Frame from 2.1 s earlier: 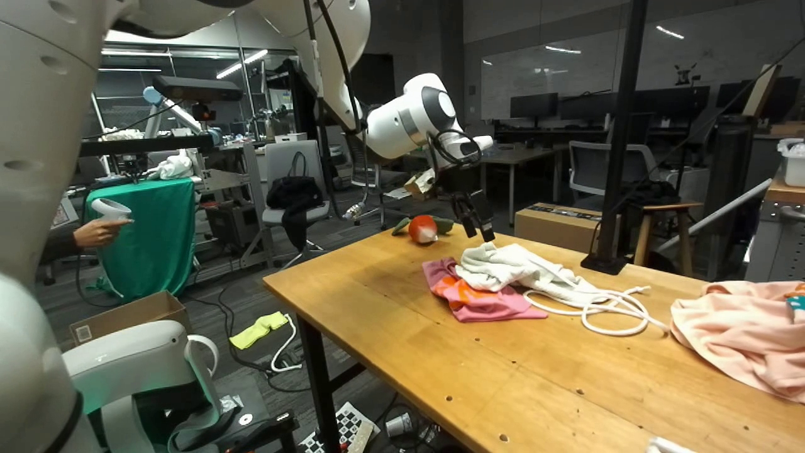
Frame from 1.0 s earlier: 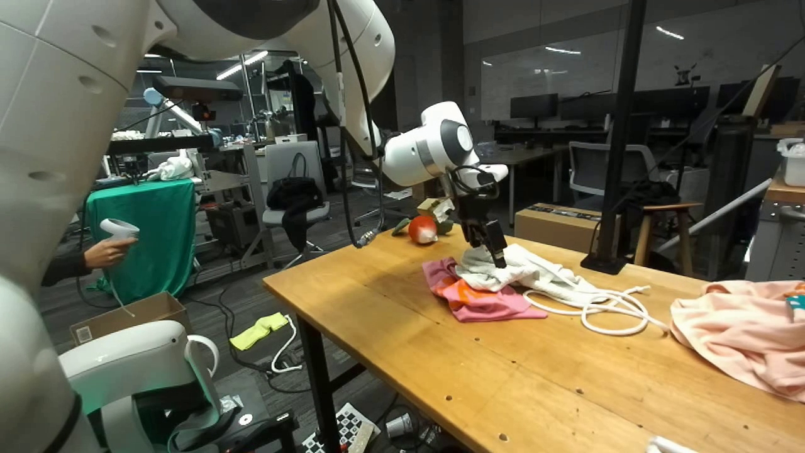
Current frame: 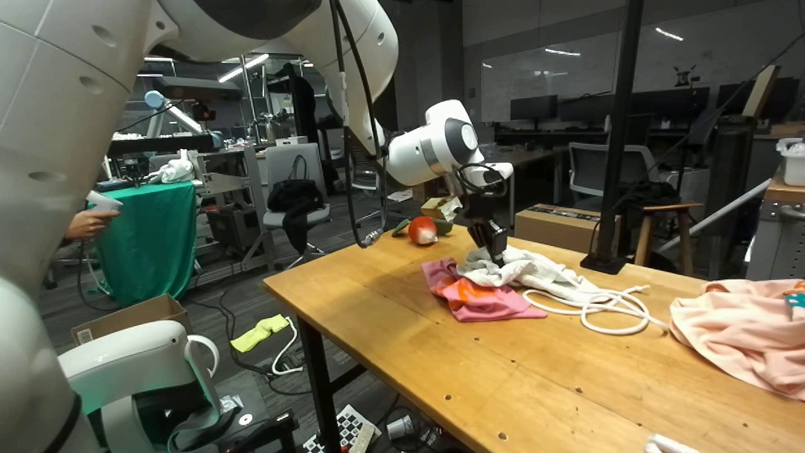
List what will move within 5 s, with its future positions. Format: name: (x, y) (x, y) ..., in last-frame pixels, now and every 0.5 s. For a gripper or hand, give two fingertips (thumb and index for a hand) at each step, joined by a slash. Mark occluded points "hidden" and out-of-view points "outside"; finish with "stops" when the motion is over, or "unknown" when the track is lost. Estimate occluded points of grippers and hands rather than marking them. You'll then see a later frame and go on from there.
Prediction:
white cloth: (512, 269) (485, 252) (459, 235) (430, 219) (377, 222) (323, 225) (316, 247) (321, 257) stops
white rope: (596, 305) (590, 303) (583, 302) (577, 301) (569, 301) (562, 302) stops
human hand on the right: (101, 210)/(118, 213) (83, 187)/(98, 191) (66, 164)/(78, 170) (51, 143)/(60, 150) (64, 151)/(75, 155) (77, 159)/(91, 160) (83, 176)/(100, 175) (81, 180)/(100, 181) (82, 179)/(101, 181) (85, 176)/(104, 176) (88, 173)/(107, 172)
gripper: (501, 269)/(498, 268) (501, 243)/(498, 243) (473, 208)/(469, 209) (428, 190)/(423, 190) (375, 183)/(371, 183) (326, 199)/(321, 198) (318, 223)/(314, 221) (320, 242)/(318, 240) (319, 248)/(316, 244) (327, 249)/(315, 237) (361, 236)/(341, 225)

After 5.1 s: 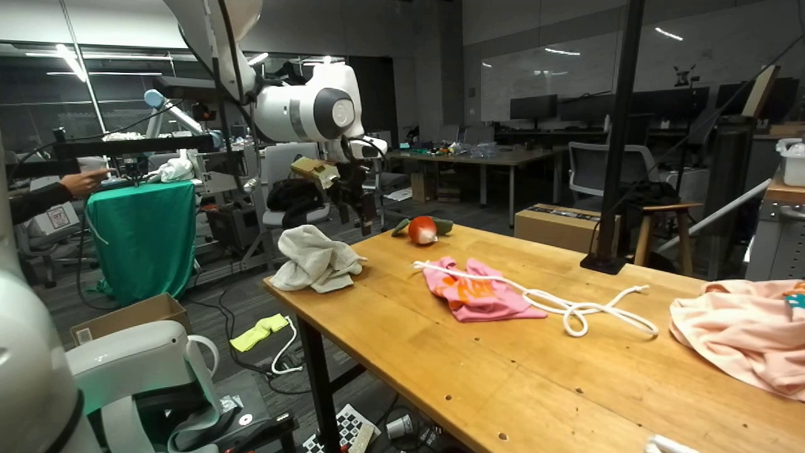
human hand on the right: (88, 172)/(107, 171) (90, 189)/(112, 191) (83, 214)/(106, 216) (87, 229)/(107, 229) (82, 244)/(100, 244) (71, 264)/(88, 266) (68, 273)/(84, 276) (68, 277)/(83, 279) (69, 278)/(84, 279) outside outside
gripper: (366, 234)/(346, 224) (395, 231)/(374, 222) (432, 249)/(412, 237) (463, 267)/(445, 253) (498, 276)/(481, 260) (527, 291)/(513, 270) (537, 309)/(528, 285) (547, 318)/(541, 292) (550, 320)/(546, 299) (552, 314)/(551, 308) (556, 300)/(556, 299)

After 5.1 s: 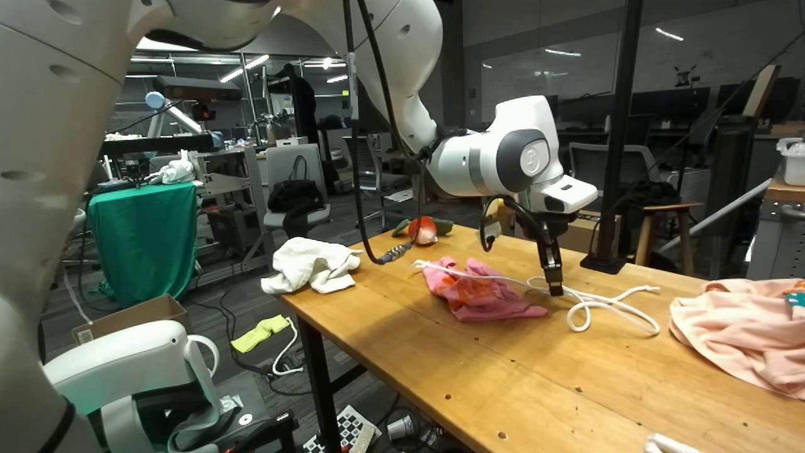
white rope: (565, 296) (569, 254) (575, 214) (588, 182) (601, 172) (614, 180) (627, 188) (625, 231) (623, 273) (624, 310) (607, 330)
human hand on the right: outside outside (40, 177)/(55, 182) (36, 157)/(53, 158) (41, 159)/(58, 161) (55, 180)/(69, 187) (69, 201)/(80, 213) outside outside outside outside
gripper: (558, 296)/(557, 294) (580, 237)/(579, 236) (591, 174)/(590, 173) (600, 130)/(599, 129) (614, 114)/(614, 112) (623, 100)/(623, 98) (631, 124)/(631, 123) (631, 187)/(631, 185) (622, 227)/(622, 226) (613, 278)/(612, 276) (565, 312)/(565, 311)

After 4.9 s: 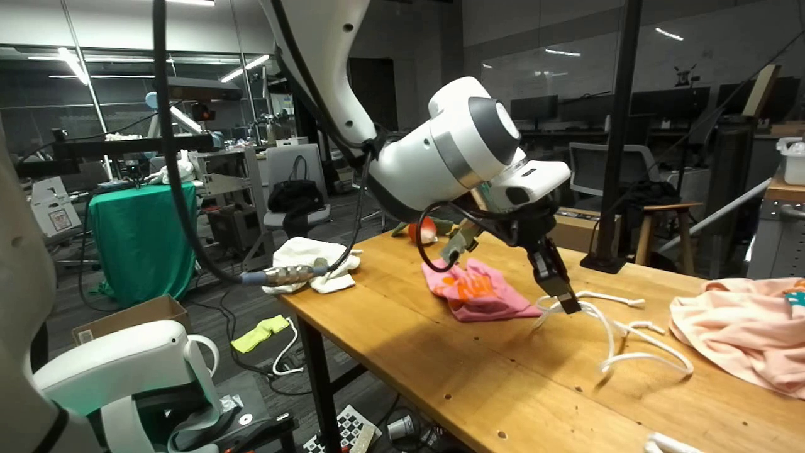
white rope: (613, 330) (569, 336) (551, 352) (539, 357) stops
human hand on the right: outside outside outside outside (30, 185)/(48, 187) (70, 199)/(95, 198) (86, 221)/(116, 222) (95, 232)/(124, 233) (99, 235)/(128, 235) (105, 242)/(135, 242) (108, 245)/(138, 244)
gripper: (575, 311)/(575, 309) (519, 321)/(518, 320) (492, 362)/(492, 360) (470, 366)/(468, 349) (474, 282)/(460, 260) (476, 241)/(455, 225) (472, 251)/(450, 237) (472, 275)/(447, 259) (481, 283)/(453, 268) (486, 280)/(456, 265) (488, 288)/(458, 273)

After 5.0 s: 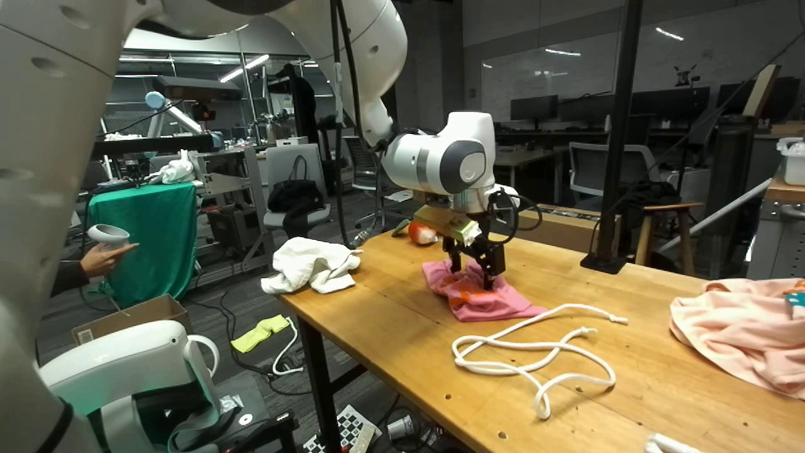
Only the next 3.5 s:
human hand on the right: (108, 245)/(138, 244) (119, 244)/(147, 242) (129, 242)/(156, 239) (139, 236)/(165, 233) (138, 223)/(163, 220) outside outside outside
gripper: (488, 288)/(458, 273) (493, 278)/(463, 265) (500, 271)/(470, 258) (504, 274)/(475, 261) (507, 255)/(480, 243) (482, 246)/(454, 236) (413, 245)/(383, 236) (341, 236)/(312, 223)

